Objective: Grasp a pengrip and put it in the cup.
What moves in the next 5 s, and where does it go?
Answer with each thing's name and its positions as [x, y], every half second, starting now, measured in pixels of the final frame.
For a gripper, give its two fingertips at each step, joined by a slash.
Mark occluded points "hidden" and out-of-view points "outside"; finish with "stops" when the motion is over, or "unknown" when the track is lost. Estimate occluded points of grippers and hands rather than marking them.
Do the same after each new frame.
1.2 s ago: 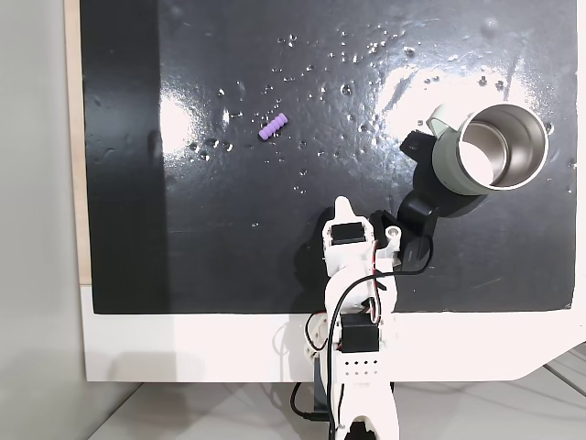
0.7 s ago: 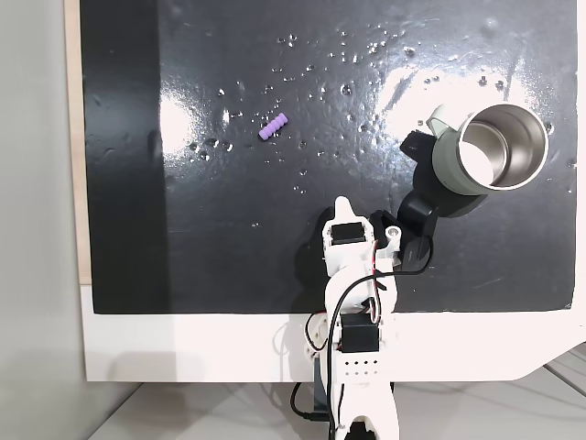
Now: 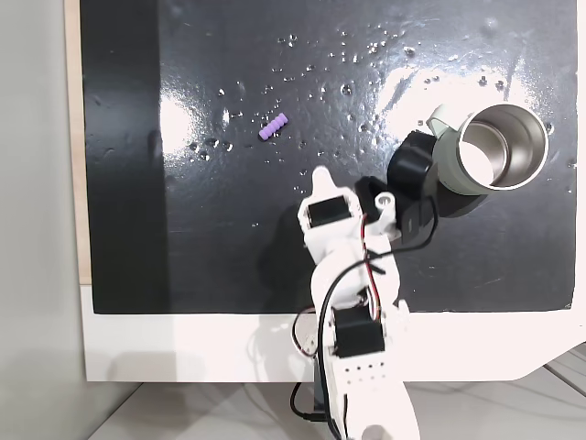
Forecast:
purple pen grip: [273, 126] [273, 126] hidden hidden hidden hidden hidden hidden [474, 177] [519, 158] [497, 155]
gripper: [325, 165]/[325, 165] [309, 117]/[309, 117] [291, 122]/[278, 102] [291, 133]/[272, 105] [291, 132]/[273, 108] [287, 131]/[286, 129] [297, 125]/[296, 124] [391, 159]/[391, 157] [502, 181]/[502, 179] [549, 151]/[549, 149] [548, 148]/[549, 98]

